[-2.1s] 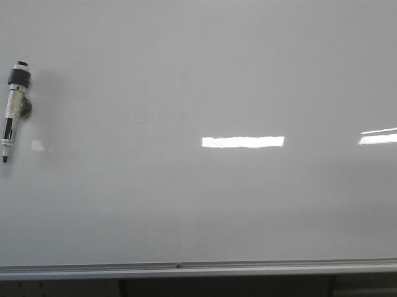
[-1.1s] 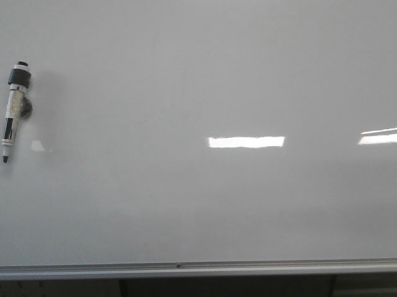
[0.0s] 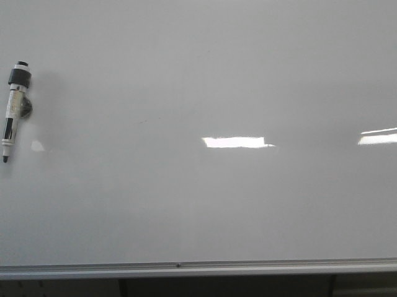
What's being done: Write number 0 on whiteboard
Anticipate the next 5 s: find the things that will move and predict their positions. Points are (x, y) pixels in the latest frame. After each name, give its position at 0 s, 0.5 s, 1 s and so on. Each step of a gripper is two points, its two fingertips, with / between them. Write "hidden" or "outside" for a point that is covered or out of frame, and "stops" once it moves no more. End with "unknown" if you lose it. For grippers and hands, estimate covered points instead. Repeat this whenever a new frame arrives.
black and white marker with taped magnet: (15, 110) (15, 110) (15, 110) (15, 110) (15, 110) (15, 110) (29, 128) (67, 150) (125, 151) (145, 148) (151, 149)
robot's left gripper: outside outside outside outside outside/(29, 138) (0, 133)/(27, 135) (7, 140)/(15, 140) (61, 175)/(68, 176) (113, 182)/(113, 181) (128, 190)/(128, 190) (130, 189)/(130, 188)
robot's right gripper: outside outside outside outside outside outside outside outside outside outside/(291, 51) (183, 70)/(213, 120)

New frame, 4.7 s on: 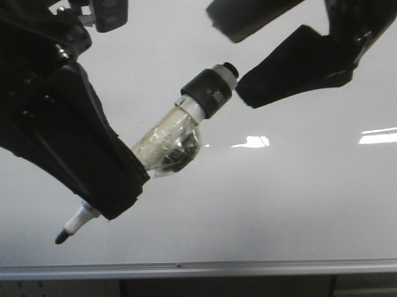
black and white marker with taped magnet: (151, 150) (152, 148) (153, 147) (159, 116) (249, 65) (338, 14) (333, 3) (322, 4) (321, 9) (319, 26) (318, 47)
robot's left gripper: (130, 189)/(130, 188) (134, 185)/(134, 185) (134, 185)/(134, 184) (144, 178)/(150, 165) (145, 177)/(150, 165) (147, 172)/(148, 171) stops
robot's right gripper: (227, 30)/(250, 83) (178, 75)/(205, 119) (189, 94)/(200, 110) (193, 68)/(203, 86) (344, 78)/(351, 89) outside outside outside outside outside (330, 25)/(341, 26)

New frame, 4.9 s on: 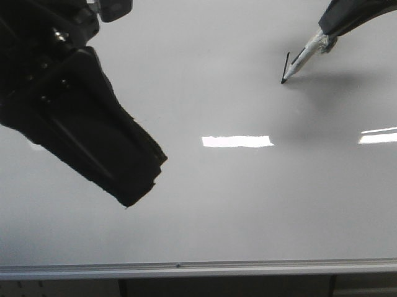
black and white marker with taped magnet: (316, 43) (327, 64) (338, 77) (349, 64) (349, 27) (325, 5) (300, 5) (296, 5) (273, 11) (221, 25) (184, 39)
robot's left gripper: (148, 172)/(148, 172) (148, 172)/(148, 172) (148, 172)/(148, 172) (148, 172)/(148, 172) (148, 172)/(148, 172) (148, 172)/(148, 172) (148, 172)/(148, 172) (160, 157)/(160, 157) (180, 84)/(194, 41) (196, 56)/(213, 3) (202, 37)/(206, 26)
robot's right gripper: (331, 18)/(343, 20) (332, 45)/(343, 46) (343, 54)/(355, 54) (359, 46)/(371, 45) outside outside outside outside outside outside outside

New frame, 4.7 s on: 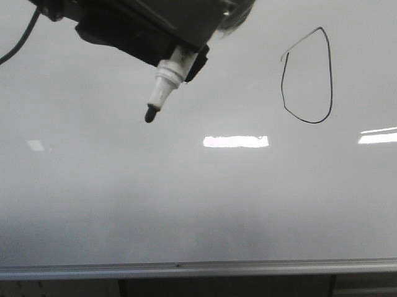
black and white marker with taped magnet: (198, 31) (173, 45) (147, 60) (92, 71) (16, 79) (2, 99) (1, 105) stops
robot's left gripper: (200, 45)/(207, 20) (202, 37)/(206, 26) (177, 76)/(179, 70) (30, 71)/(37, 69) outside outside outside/(12, 133) outside outside outside outside

